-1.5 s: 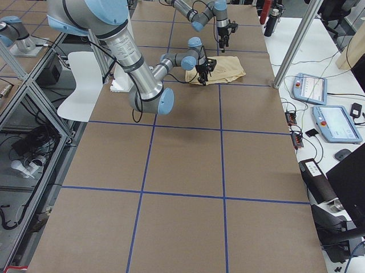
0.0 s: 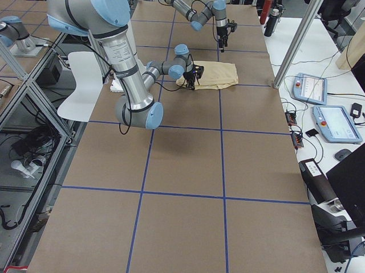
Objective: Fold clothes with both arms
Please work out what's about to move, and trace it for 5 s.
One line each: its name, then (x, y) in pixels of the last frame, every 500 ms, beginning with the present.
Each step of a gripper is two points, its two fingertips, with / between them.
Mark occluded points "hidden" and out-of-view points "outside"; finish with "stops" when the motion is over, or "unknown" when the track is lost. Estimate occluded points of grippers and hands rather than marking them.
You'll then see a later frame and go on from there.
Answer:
robot's right gripper: (194, 89)/(194, 90) (203, 82)/(201, 88) (212, 74)/(209, 82) (211, 74)/(209, 80) (209, 76)/(210, 82) (209, 78)/(210, 83) (210, 79)/(211, 85) (210, 80)/(212, 85) (210, 81)/(212, 86) (212, 83)/(214, 87) (212, 88)/(215, 92)

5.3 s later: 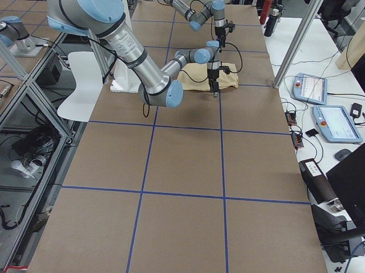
robot's left gripper: (224, 48)/(220, 53) (224, 48)/(220, 53) (222, 47)/(219, 52) (206, 49)/(203, 52) (190, 57)/(188, 61) (185, 62)/(184, 65) (183, 63)/(182, 66) stops
robot's right gripper: (212, 93)/(215, 98) (213, 89)/(217, 95) (215, 79)/(216, 88) (200, 81)/(199, 91) (193, 78)/(190, 88) (192, 78)/(189, 88) (191, 78)/(189, 88) (191, 78)/(188, 88) (190, 78)/(188, 88) (188, 77)/(183, 87) (186, 78)/(179, 86)

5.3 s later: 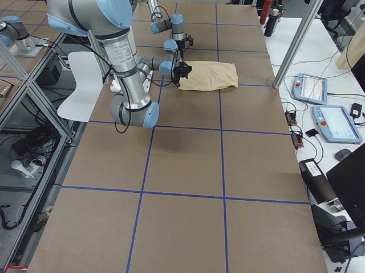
pale yellow shirt: (208, 76) (208, 76) (209, 76) (207, 75) (202, 75) (198, 77) (193, 78) (192, 79) (194, 78) stops
robot's left gripper: (182, 66)/(182, 66) (182, 66)/(182, 66) (182, 66)/(182, 66) (182, 66)/(182, 66) (177, 61)/(177, 61) (167, 51)/(167, 51) (177, 59)/(177, 59) (190, 57)/(190, 57) (200, 61)/(200, 61) (206, 59)/(206, 62) (213, 48)/(210, 54)
robot's right gripper: (187, 79)/(180, 86) (187, 80)/(180, 86) (185, 81)/(181, 85) (183, 81)/(182, 81) (175, 73)/(175, 73) (167, 66)/(166, 66) (179, 72)/(178, 72) (189, 71)/(189, 72) (200, 76)/(200, 76) (208, 76)/(204, 80) (208, 66)/(200, 74)

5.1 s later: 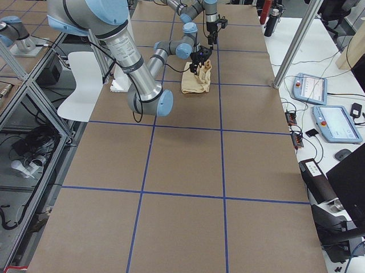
robot's left gripper: (215, 46)/(212, 51) (217, 42)/(213, 46) (217, 41)/(213, 46) (217, 41)/(213, 46) (217, 42)/(213, 46) (216, 42)/(213, 46) (216, 42)/(213, 46) (216, 42)/(213, 46) (216, 42)/(213, 46) (217, 41)/(213, 45) (223, 31)/(218, 36)
robot's right gripper: (205, 66)/(198, 75) (196, 70)/(194, 78) (204, 72)/(203, 79) (218, 75)/(218, 82) (220, 68)/(219, 76) (205, 75)/(204, 81) (200, 80)/(200, 86) (207, 80)/(206, 87) (213, 77)/(212, 85) (218, 75)/(217, 83) (213, 87)/(214, 97)

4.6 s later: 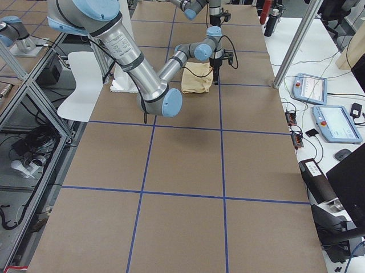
robot's left gripper: (217, 40)/(214, 44) (224, 28)/(219, 33) (226, 23)/(220, 28) (224, 20)/(218, 26) (224, 4)/(218, 9) outside outside outside outside outside outside
robot's right gripper: (218, 75)/(217, 84) (211, 93)/(213, 102) (205, 126)/(209, 139) (195, 151)/(197, 168) (185, 165)/(187, 183) (179, 170)/(181, 189) (186, 168)/(189, 188) (188, 173)/(191, 192) stops

